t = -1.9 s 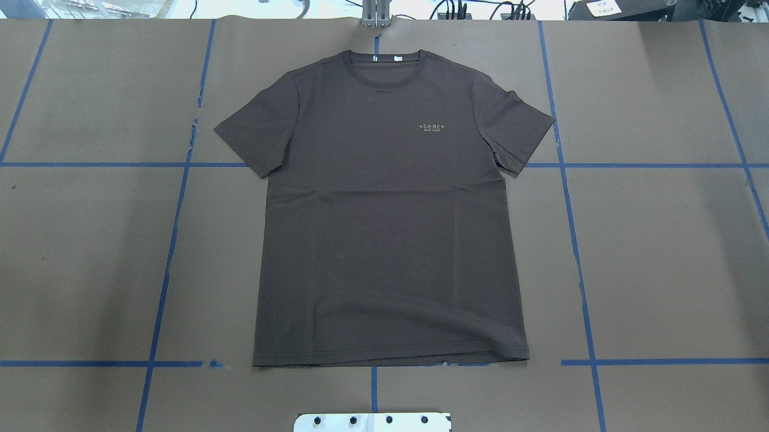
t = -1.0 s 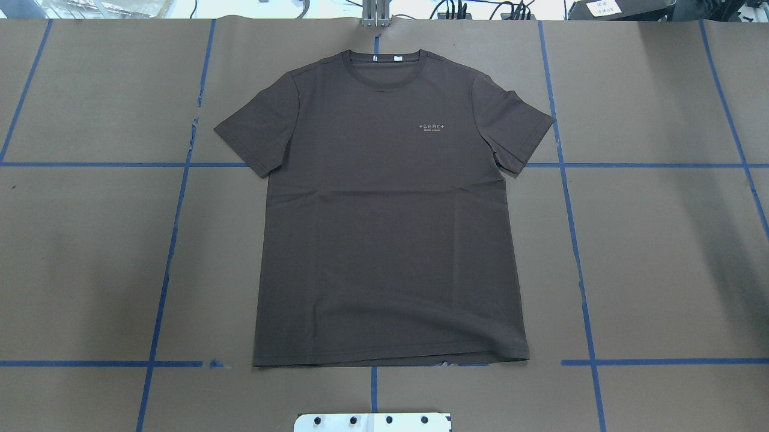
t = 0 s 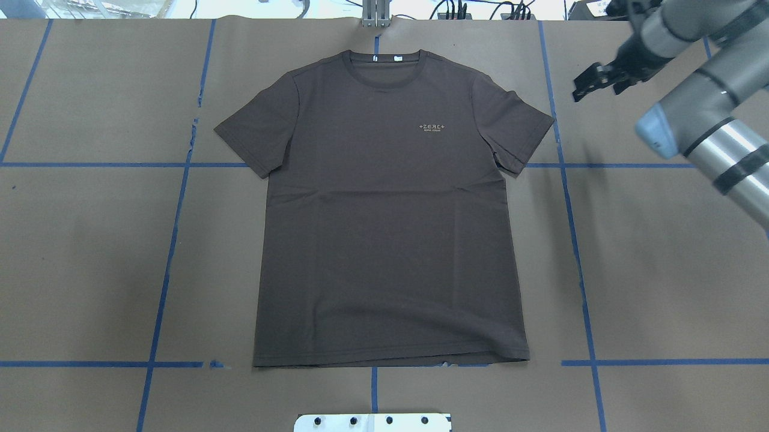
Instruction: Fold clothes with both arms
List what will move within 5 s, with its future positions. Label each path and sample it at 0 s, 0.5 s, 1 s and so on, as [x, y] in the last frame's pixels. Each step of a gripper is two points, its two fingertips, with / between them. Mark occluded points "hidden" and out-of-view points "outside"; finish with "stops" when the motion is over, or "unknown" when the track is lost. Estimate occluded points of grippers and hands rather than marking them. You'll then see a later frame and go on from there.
robot's left gripper: outside outside outside outside outside outside outside outside outside outside outside/[11, 70]
robot's right gripper: [548, 100]/[585, 94] [523, 107]/[561, 103] [527, 115]/[564, 111] [524, 120]/[557, 116] [533, 123]/[550, 121] [540, 122]/[542, 122] [523, 106]/[524, 106] [469, 93]/[470, 93] [439, 109]/[440, 109] [421, 111]/[444, 109] [418, 93]/[460, 96]

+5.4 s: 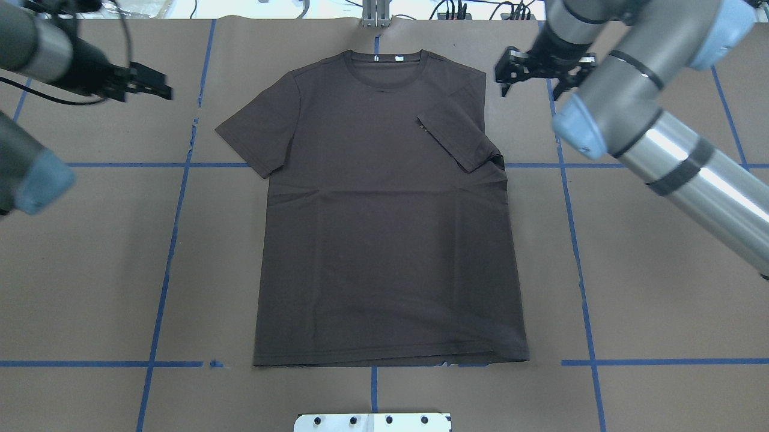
robot's left gripper: [123, 96]/[166, 95] [193, 112]/[235, 105] [200, 115]/[239, 109] [210, 129]/[248, 125] [210, 130]/[245, 127] [217, 130]/[242, 127] [230, 127]/[239, 126] [243, 121]/[244, 120] [299, 104]/[300, 104] [338, 112]/[339, 111] [362, 122]/[378, 117]
robot's right gripper: [501, 94]/[547, 97] [563, 105]/[610, 103] [565, 107]/[612, 105] [562, 109]/[609, 108] [560, 109]/[607, 107] [560, 109]/[607, 107] [561, 111]/[608, 109] [563, 112]/[609, 110] [565, 113]/[611, 111] stops

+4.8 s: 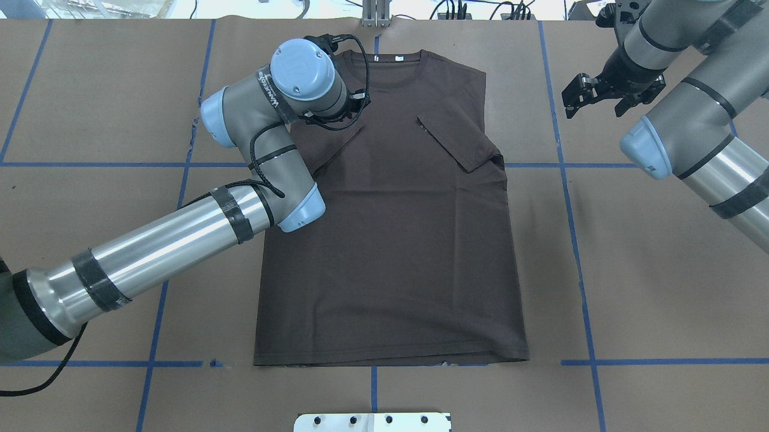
robot's left gripper: [346, 117]/[351, 115] [355, 128]/[388, 117] [312, 153]/[355, 145] [271, 172]/[319, 169] [268, 177]/[315, 175] [268, 177]/[316, 175] [269, 177]/[317, 175] stops
robot's right gripper: [569, 116]/[614, 114] [568, 116]/[613, 114] [555, 165]/[598, 169] [513, 279]/[558, 288] [500, 355]/[546, 364] [499, 357]/[545, 367] [499, 337]/[545, 348] [481, 332]/[525, 343] [490, 329]/[535, 341] [498, 331]/[542, 343] [502, 338]/[530, 346]

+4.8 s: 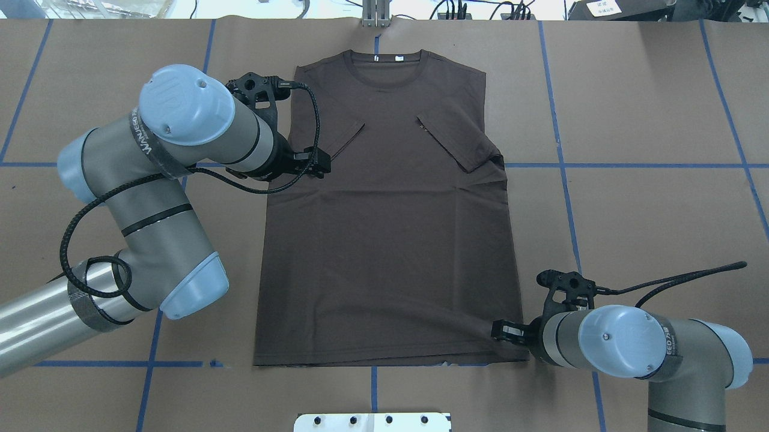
dark brown T-shirt: [389, 218] [389, 218] [389, 218] [389, 217] [389, 216] [389, 216] [389, 216] [389, 216] [389, 216] [390, 221] [393, 240]
robot's left gripper: [273, 176]/[321, 173] [275, 176]/[322, 173] [276, 177]/[323, 174] [269, 216]/[318, 208] [260, 293]/[307, 273] [249, 353]/[292, 328] [250, 376]/[291, 351] [250, 372]/[288, 349] [258, 365]/[282, 350] [271, 359]/[272, 358] [266, 370]/[267, 369]
robot's right gripper: [499, 334]/[539, 345] [504, 341]/[525, 347] [513, 347]/[514, 347] [521, 325]/[522, 325] [522, 317]/[523, 318] [518, 317]/[520, 317] [519, 314]/[520, 315] [520, 312]/[521, 312] [521, 311]/[522, 311] [523, 310]/[524, 311] [532, 324]/[533, 324]

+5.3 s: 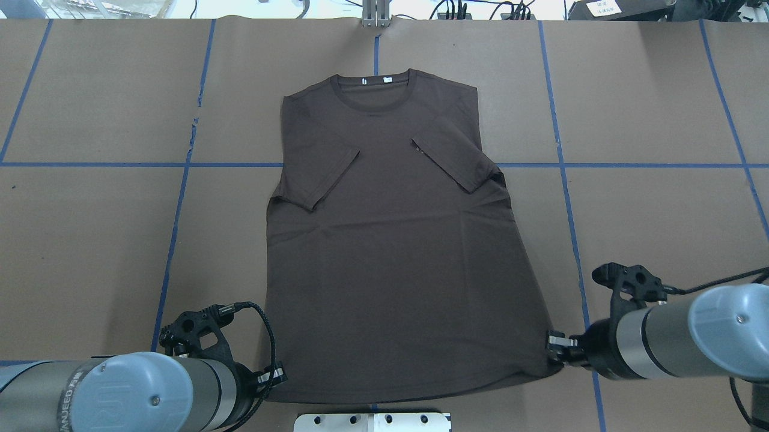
dark brown T-shirt: [394, 251] [402, 278] [398, 269] [398, 235] [399, 203] [397, 193] [395, 187] [396, 182] stops
robot's left gripper: [265, 389]/[266, 388] [251, 415]/[252, 414] [257, 404]/[259, 404] [256, 314]/[257, 313] [256, 222]/[257, 221] [264, 165]/[266, 165] [268, 130]/[269, 130] [274, 122]/[275, 122] [277, 120]/[278, 120] [281, 117]/[282, 117] [283, 116]/[284, 115]
robot's right gripper: [550, 355]/[551, 356] [570, 399]/[571, 400] [542, 362]/[543, 362] [528, 271]/[529, 272] [541, 202]/[543, 203] [531, 166]/[532, 167] [518, 134]/[519, 134] [509, 119]/[510, 120] [521, 113]/[522, 114] [517, 113]/[518, 113] [509, 112]/[510, 113]

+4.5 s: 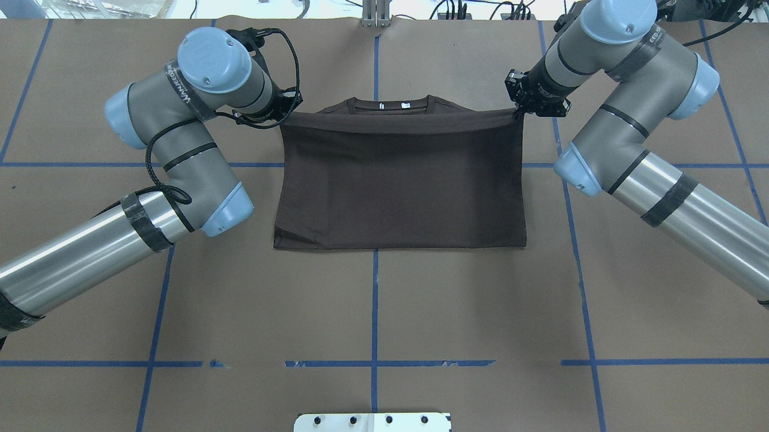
dark brown T-shirt: [400, 178] [400, 178] [400, 179] [400, 179] [400, 179] [400, 179] [400, 179] [400, 179] [400, 179] [400, 179] [413, 196]
robot's left gripper: [281, 117]/[282, 117] [283, 116]/[284, 115] [273, 114]/[296, 105] [266, 112]/[306, 95] stops
robot's right gripper: [518, 113]/[519, 113] [509, 112]/[510, 113] [500, 110]/[519, 120] [507, 142]/[543, 160] [511, 216]/[550, 229] [503, 235]/[541, 246] [508, 234]/[533, 241] [514, 232]/[533, 237] [516, 234]/[532, 239] [523, 238]/[523, 238] [526, 256]/[526, 256]

